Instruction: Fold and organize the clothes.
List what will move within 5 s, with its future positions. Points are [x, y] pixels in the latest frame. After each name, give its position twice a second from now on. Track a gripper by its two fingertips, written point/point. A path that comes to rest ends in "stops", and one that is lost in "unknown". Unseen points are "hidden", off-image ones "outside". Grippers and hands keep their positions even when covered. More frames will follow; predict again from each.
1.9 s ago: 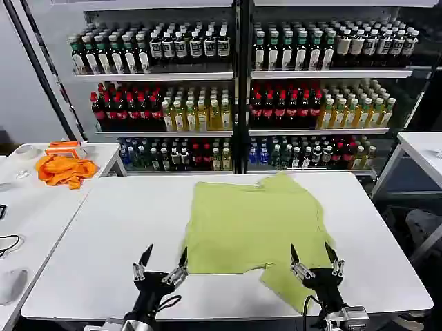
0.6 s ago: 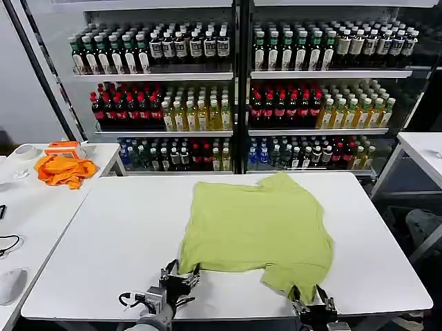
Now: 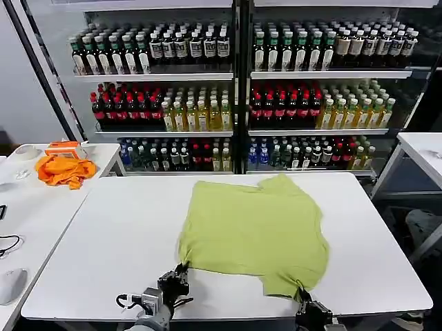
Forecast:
robot's left gripper: [187, 266]/[188, 266] [187, 262]/[188, 262] [179, 261]/[180, 261] [180, 257]/[181, 257] [182, 251]/[183, 251] [183, 242]/[184, 242] [170, 239]/[194, 242] [166, 249]/[190, 251] [181, 255]/[182, 255] [183, 258]/[183, 259] [182, 261]/[182, 261]
robot's right gripper: [299, 293]/[299, 293] [307, 284]/[307, 284] [312, 268]/[312, 268] [297, 249]/[297, 249] [293, 240]/[293, 240] [293, 236]/[293, 236] [282, 241]/[305, 235] [301, 251]/[325, 247] [317, 255]/[317, 255] [313, 263]/[313, 263] [318, 267]/[318, 267]

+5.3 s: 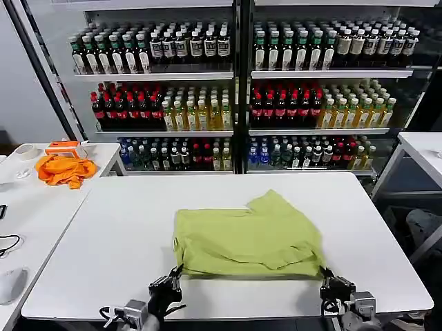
lime green t-shirt: [250, 239] [249, 255] [248, 259] [247, 259] [247, 260] [246, 260] [246, 260] [245, 259] [245, 257] [246, 261] [249, 266]
robot's left gripper: [182, 265]/[182, 265] [165, 285]/[191, 291] [153, 274]/[179, 282] [150, 244]/[174, 248] [156, 227]/[177, 229] [171, 224]/[172, 224] [175, 225]/[176, 225] [174, 219]/[174, 219] [171, 214]/[171, 214] [174, 228]/[174, 228] [173, 246]/[174, 246]
robot's right gripper: [323, 271]/[323, 271] [311, 291]/[337, 286] [310, 269]/[337, 264] [285, 231]/[308, 227] [265, 211]/[285, 207] [268, 207]/[268, 207] [269, 211]/[269, 211] [272, 207]/[272, 207] [282, 198]/[282, 198] [297, 211]/[297, 211] [314, 233]/[314, 233]

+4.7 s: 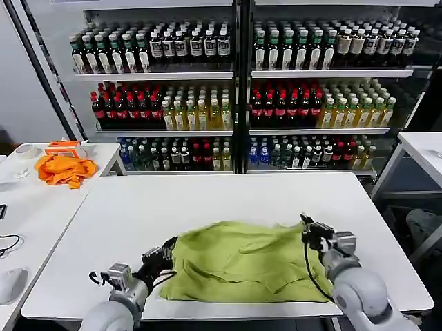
lime green t-shirt: [247, 263] [250, 268] [249, 268] [249, 268] [249, 268] [249, 268] [249, 268] [249, 269] [251, 271] stops
robot's left gripper: [176, 237]/[176, 237] [174, 249]/[174, 249] [170, 235]/[192, 240] [189, 235]/[209, 245] [203, 239]/[209, 243] [204, 240]/[205, 240] [201, 235]/[201, 236] [189, 231]/[190, 231] [188, 239]/[189, 239] [181, 249]/[197, 258] [174, 244]/[196, 254]
robot's right gripper: [305, 220]/[305, 220] [315, 238]/[315, 238] [310, 243]/[310, 243] [309, 243]/[309, 243] [310, 245]/[310, 245] [310, 244]/[310, 244] [310, 240]/[310, 240] [314, 229]/[314, 229] [318, 233]/[318, 233] [307, 250]/[332, 248] [304, 252]/[330, 251]

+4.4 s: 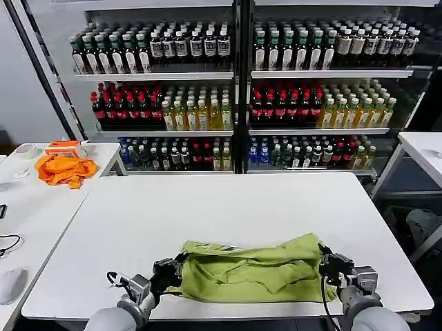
lime green t-shirt: [253, 272] [253, 272] [252, 272] [252, 272] [253, 272] [239, 272] [215, 271] [189, 267] [169, 261] [186, 262] [190, 265]
robot's left gripper: [189, 252]/[190, 253] [175, 245]/[196, 255] [178, 249]/[202, 254] [177, 255]/[200, 255] [188, 257]/[189, 257] [191, 260]/[192, 260] [169, 258]/[170, 258] [93, 242]/[94, 242] [117, 224]/[117, 224] [177, 229]/[177, 229] [207, 250]/[219, 239]
robot's right gripper: [320, 247]/[320, 247] [303, 253]/[329, 250] [305, 257]/[332, 256] [305, 262]/[331, 261] [304, 261]/[331, 261] [307, 261]/[334, 261] [310, 257]/[337, 258] [309, 253]/[336, 254] [308, 251]/[335, 252] [308, 247]/[334, 247] [306, 245]/[332, 245]

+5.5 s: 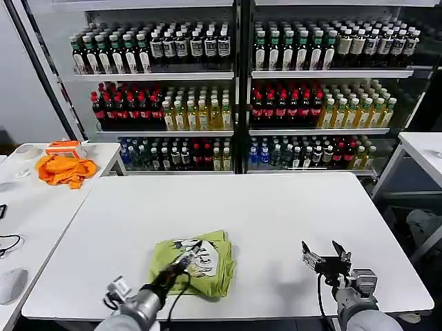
lime green t-shirt: [193, 265] [193, 265] [193, 265] [193, 265] [176, 260] [167, 257] [163, 254] [159, 252] [189, 247] [216, 245] [218, 246]
robot's left gripper: [190, 252]/[205, 241] [153, 255]/[170, 245] [160, 262]/[171, 256] [165, 258]/[166, 257] [165, 252]/[165, 251] [93, 226]/[93, 226] [75, 226]/[76, 226] [151, 237]/[151, 238] [205, 235]/[223, 241] [240, 225]/[263, 230] [203, 222]/[225, 221]
robot's right gripper: [304, 243]/[330, 243] [305, 246]/[330, 245] [307, 245]/[333, 245] [307, 246]/[333, 246] [309, 245]/[334, 245] [306, 241]/[331, 241] [307, 243]/[333, 242] [311, 241]/[337, 241] [308, 239]/[334, 237] [292, 235]/[316, 232] [255, 233]/[277, 230]

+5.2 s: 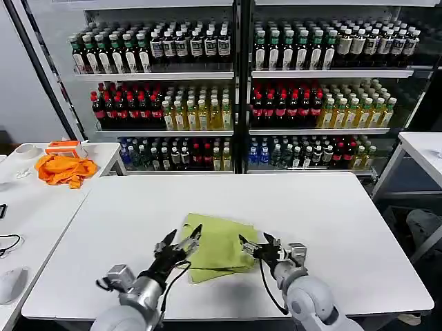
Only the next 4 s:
lime green t-shirt: [218, 247] [216, 247] [224, 242] [235, 238] [245, 234] [253, 232] stops
robot's left gripper: [184, 227]/[205, 223] [162, 240]/[183, 233] [158, 243]/[179, 237] [161, 244]/[182, 238] [153, 239]/[176, 235] [141, 232]/[167, 231] [140, 233]/[166, 233] [135, 234]/[163, 234] [134, 236]/[162, 236]
robot's right gripper: [243, 237]/[264, 235] [245, 239]/[245, 239] [250, 234]/[250, 234] [265, 224]/[280, 223] [277, 217]/[299, 212] [291, 211]/[315, 206] [295, 218]/[320, 214] [293, 230]/[318, 227] [297, 231]/[323, 228]

